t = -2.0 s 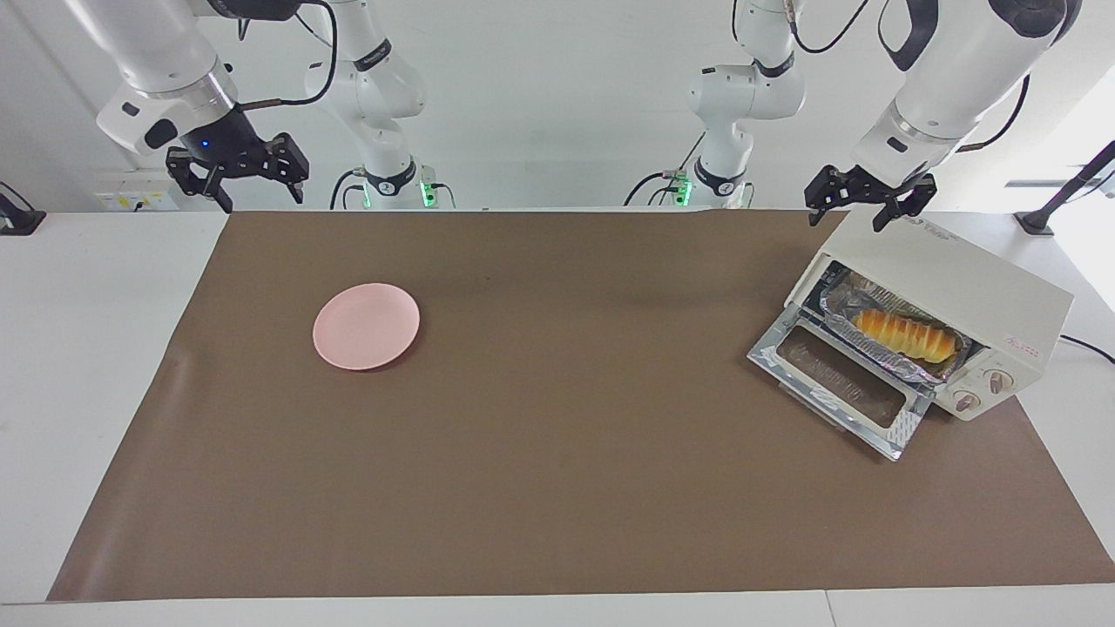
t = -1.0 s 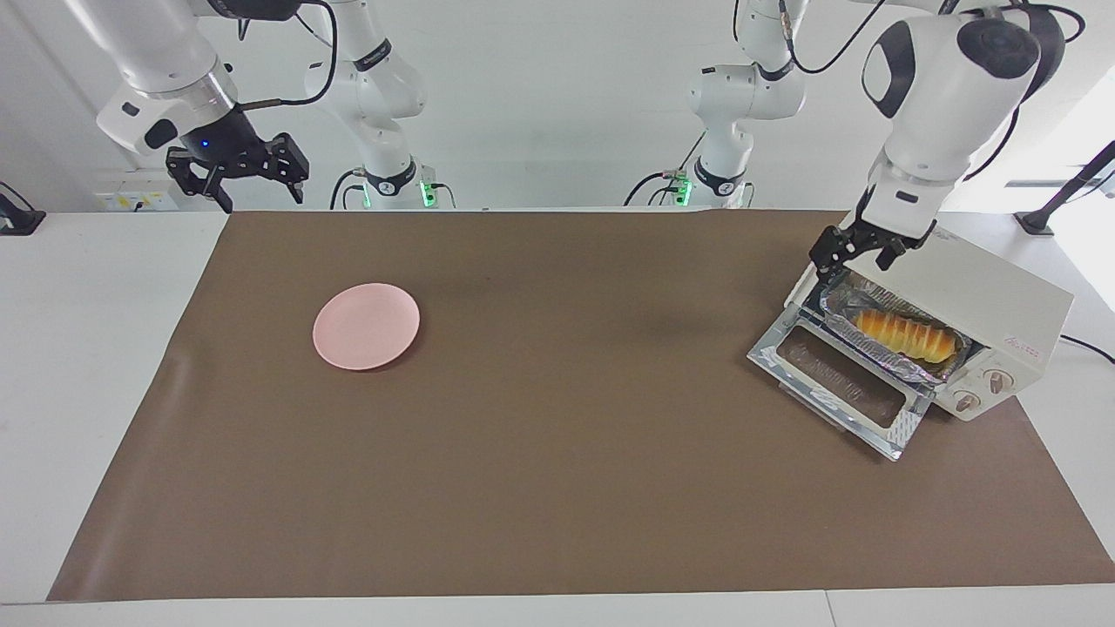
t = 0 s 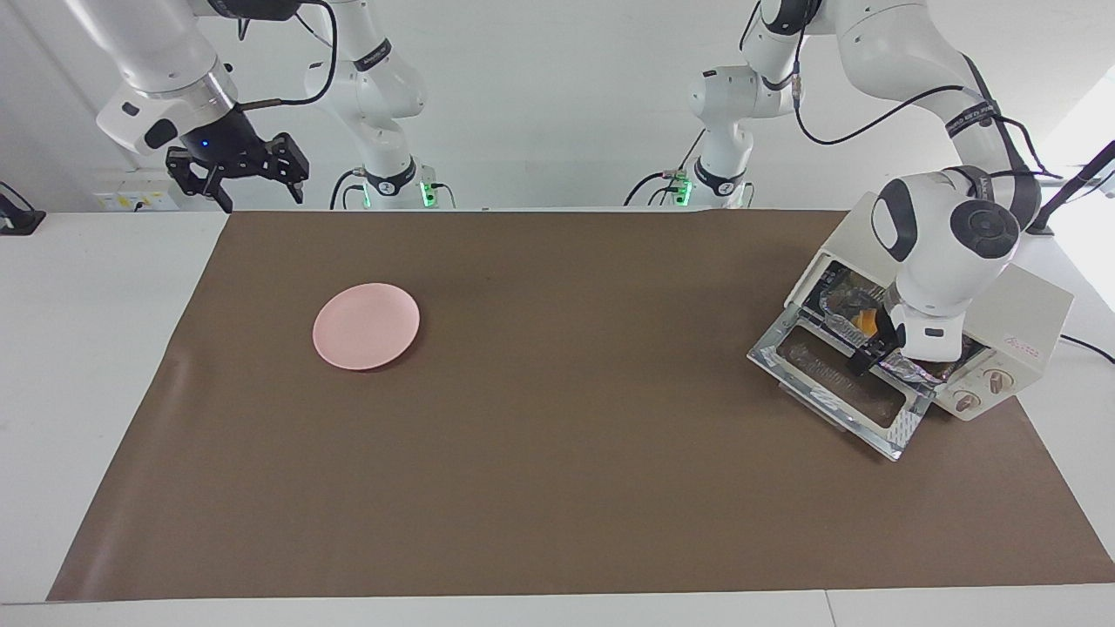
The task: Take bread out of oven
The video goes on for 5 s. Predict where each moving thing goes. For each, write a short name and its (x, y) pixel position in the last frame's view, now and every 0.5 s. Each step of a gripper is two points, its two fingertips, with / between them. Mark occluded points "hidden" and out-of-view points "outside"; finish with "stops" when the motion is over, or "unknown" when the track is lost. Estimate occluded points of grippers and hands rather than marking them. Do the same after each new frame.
ridged yellow bread: (906, 334) (906, 335) (897, 347) (813, 365) (660, 370) (607, 372) (592, 373) stops
foil tray: (892, 327) (892, 328) (884, 338) (803, 350) (658, 351) (603, 356) (587, 357) stops
robot's left gripper: (860, 375)/(896, 345) (852, 381)/(884, 354) (859, 374)/(870, 366) (805, 374)/(805, 374) (591, 364)/(592, 364) (555, 367)/(557, 367) (552, 364)/(593, 358) (756, 299)/(811, 284) (844, 238)/(899, 233) (813, 232)/(869, 231) (815, 232)/(871, 230)
robot's right gripper: (232, 207)/(297, 199) (232, 208)/(297, 199) (232, 208)/(297, 199) (232, 208)/(297, 199) (232, 208)/(297, 199) (232, 208)/(297, 199) (232, 208)/(297, 199) (233, 206)/(299, 197) (247, 206)/(311, 195) (372, 270)/(430, 265) (491, 318)/(541, 322)

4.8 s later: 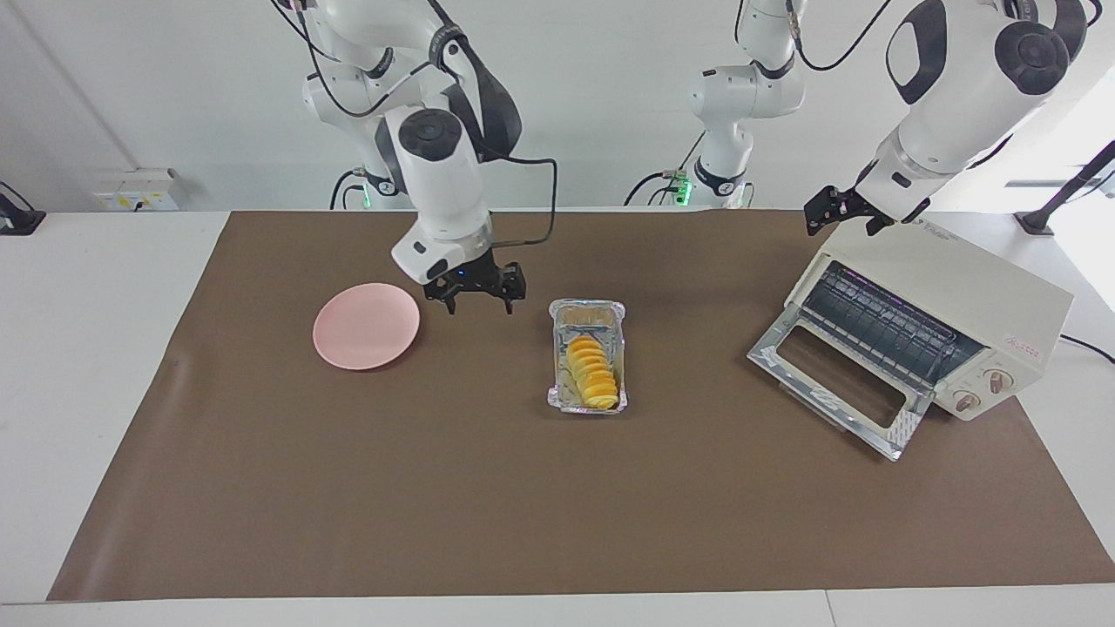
ridged yellow bread: (592, 373) (592, 373) (592, 373) (591, 373) (523, 399) (440, 431) (364, 463) stops
foil tray: (587, 357) (587, 357) (587, 357) (586, 357) (519, 381) (435, 412) (357, 446) stops
robot's right gripper: (454, 310)/(507, 311) (537, 341)/(584, 349) (528, 357)/(572, 366) (550, 369)/(558, 371) (533, 371)/(534, 371) (375, 420)/(376, 420) (326, 457)/(327, 457) (317, 459)/(335, 458) (313, 437)/(369, 431) (326, 451)/(381, 446) (335, 459)/(382, 455)

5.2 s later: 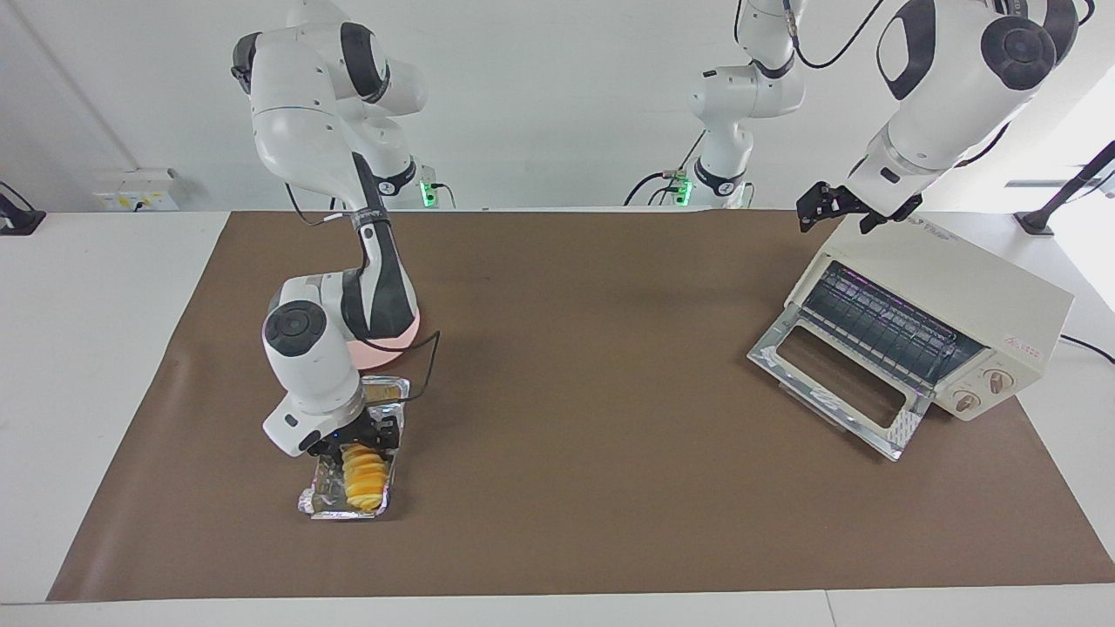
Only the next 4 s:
ridged yellow bread: (364, 465) (354, 465) (343, 417) (358, 338) (370, 328) stops
robot's right gripper: (340, 460)/(382, 457) (346, 456)/(357, 455) (332, 401)/(339, 401) (356, 324)/(362, 324) (371, 325)/(377, 324) (369, 328)/(385, 327) (335, 295)/(386, 293) (264, 247)/(325, 239) (228, 213)/(294, 203)

